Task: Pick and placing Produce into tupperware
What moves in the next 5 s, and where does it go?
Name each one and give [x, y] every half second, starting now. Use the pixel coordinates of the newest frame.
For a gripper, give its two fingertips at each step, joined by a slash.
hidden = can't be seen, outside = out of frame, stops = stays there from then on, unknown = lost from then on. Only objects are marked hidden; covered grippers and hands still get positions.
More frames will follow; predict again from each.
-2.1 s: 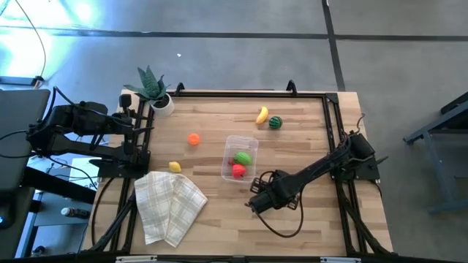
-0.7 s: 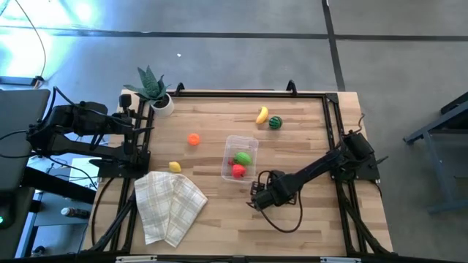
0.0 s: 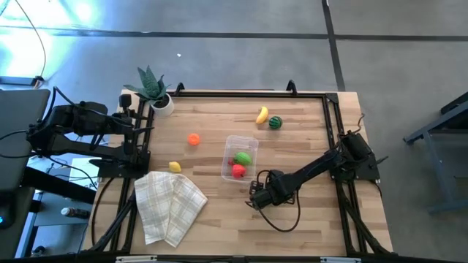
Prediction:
robot's right gripper: [260, 193]/[274, 197] [262, 194]/[273, 197] [263, 194]/[273, 197] [260, 193]/[270, 194] [257, 182]/[268, 183] [243, 155]/[254, 155] [239, 163]/[250, 161] stops

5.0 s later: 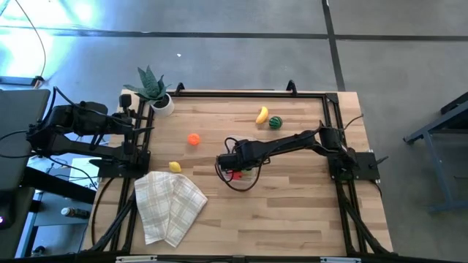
robot's right gripper: [240, 165]/[250, 162] [240, 165]/[250, 163] [238, 166]/[247, 164] [237, 167]/[247, 164] [235, 167]/[248, 163] [233, 164]/[247, 160] [240, 141]/[256, 139] [269, 127]/[283, 122] [272, 122]/[284, 118] [271, 120]/[282, 116] [269, 124]/[283, 118]

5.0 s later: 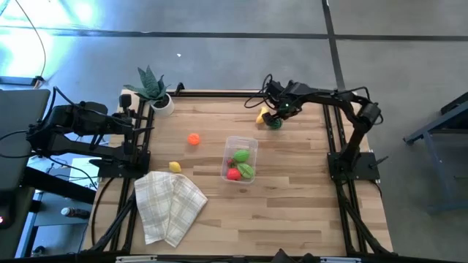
small toy watermelon: [275, 123] [275, 123] [274, 123] [273, 123] [272, 123] hidden hidden hidden [248, 147] [248, 149] [248, 152]
robot's right gripper: [269, 124]/[283, 118] [267, 128]/[280, 122] [266, 128]/[279, 122] [266, 126]/[276, 122] [266, 126]/[276, 122] [266, 125]/[276, 121] [262, 115]/[272, 111] [246, 131]/[253, 123] [244, 148]/[248, 136] [249, 158]/[251, 146] [248, 164]/[249, 151]

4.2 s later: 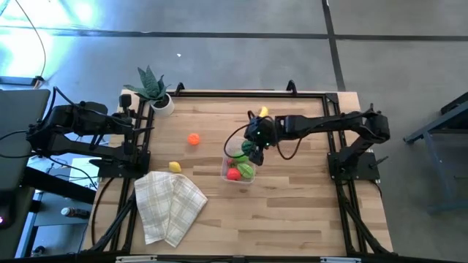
small toy watermelon: [248, 147] [248, 150] [247, 154] [247, 157] stops
robot's right gripper: [246, 154]/[249, 142] [249, 162]/[251, 149] [247, 165]/[248, 152] [247, 167]/[247, 155] [246, 168]/[246, 156] [246, 170]/[245, 158] [246, 171]/[245, 157] [246, 171]/[244, 155] [246, 155]/[248, 139] [261, 102]/[275, 98] [256, 104]/[270, 108]

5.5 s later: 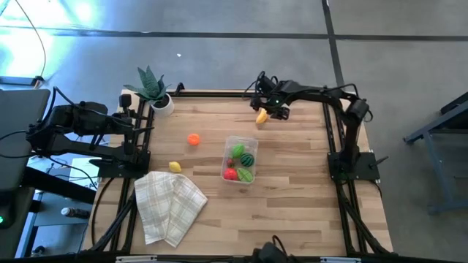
yellow toy banana: [263, 115] [263, 115] [263, 115] [263, 115] [263, 115] [263, 115] [264, 115] [265, 115] [256, 111] [244, 105] [233, 99]
robot's right gripper: [256, 111]/[269, 116] [257, 110]/[270, 115] [257, 111]/[270, 116] [255, 113]/[269, 118] [257, 113]/[269, 118] [258, 114]/[268, 118] [259, 115]/[267, 118] [260, 116]/[266, 118] [259, 115]/[264, 117] [252, 109]/[258, 109] [233, 106]/[237, 104]

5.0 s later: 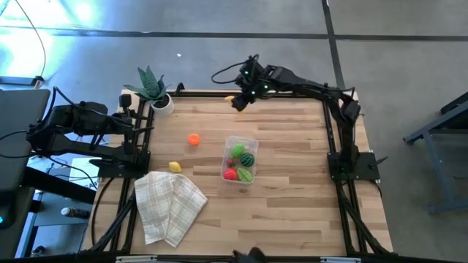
yellow toy banana: [233, 99] [232, 121] [231, 144] [232, 156] [237, 163] [239, 165] [239, 166] [241, 169] stops
robot's right gripper: [233, 106]/[237, 104] [228, 125]/[229, 120] [234, 150]/[234, 144] [238, 162]/[238, 155] [238, 167]/[240, 161] stops

